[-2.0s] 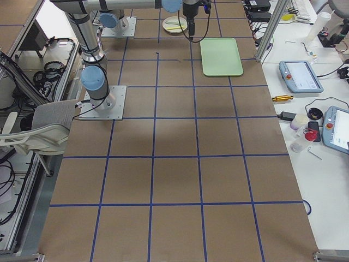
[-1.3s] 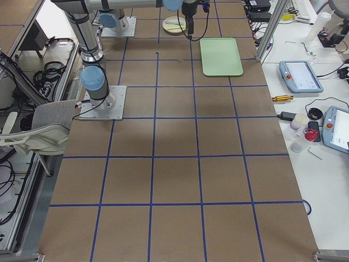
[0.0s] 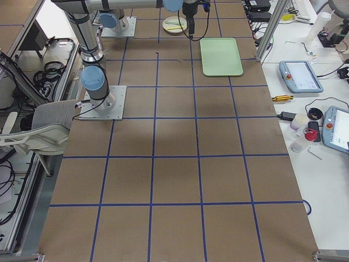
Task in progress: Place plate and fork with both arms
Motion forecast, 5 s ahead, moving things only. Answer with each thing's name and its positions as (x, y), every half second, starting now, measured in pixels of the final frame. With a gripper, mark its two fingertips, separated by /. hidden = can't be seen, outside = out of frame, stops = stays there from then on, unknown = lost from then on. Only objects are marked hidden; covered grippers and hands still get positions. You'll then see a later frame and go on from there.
cream round plate: (174, 25) (174, 25) (174, 25) (174, 25) (174, 25) (182, 24) (190, 23) (199, 27) (208, 38) (217, 48) (221, 53)
yellow fork: (174, 28) (174, 28) (174, 28) (174, 28) (174, 28) (182, 27) (190, 26) (199, 30) (207, 41) (216, 52) (220, 56)
pale green spoon: (174, 23) (174, 23) (174, 23) (174, 23) (174, 23) (182, 22) (190, 21) (199, 25) (208, 36) (217, 46) (221, 51)
robot's left gripper: outside/(181, 1) outside/(182, 2) outside/(180, 5) (175, 10)/(175, 16) (173, 18)/(173, 21) (173, 20)/(173, 20) (182, 17)/(182, 17) (199, 20)/(200, 21) (214, 35)/(214, 35) (217, 45)/(217, 45) (217, 38)/(219, 41)

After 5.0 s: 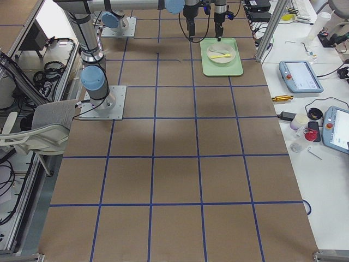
robot's left gripper: (217, 38)/(219, 41) (206, 10)/(208, 16) outside/(191, 2) outside/(183, 2) outside/(182, 3) stops
robot's right gripper: (189, 31)/(191, 41) (189, 31)/(191, 41) (189, 31)/(191, 40) (192, 31)/(194, 41) (214, 35)/(215, 44) (221, 45)/(222, 54) (217, 53)/(218, 59) (216, 56)/(217, 60) (216, 57)/(216, 59) (218, 53)/(219, 55) (221, 63)/(221, 65)

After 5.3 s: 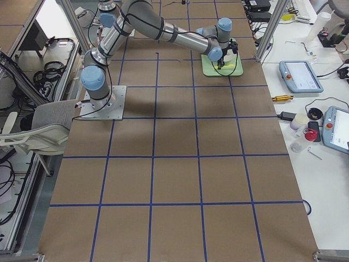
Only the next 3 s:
robot's left gripper: outside/(183, 5) outside/(183, 5) outside/(183, 5) outside/(183, 5) outside/(183, 5) (187, 2)/(191, 9) outside/(186, 6)
robot's right gripper: (219, 66)/(220, 69) (218, 64)/(220, 69) (211, 42)/(213, 52) (193, 34)/(195, 44) (187, 36)/(188, 46) stops

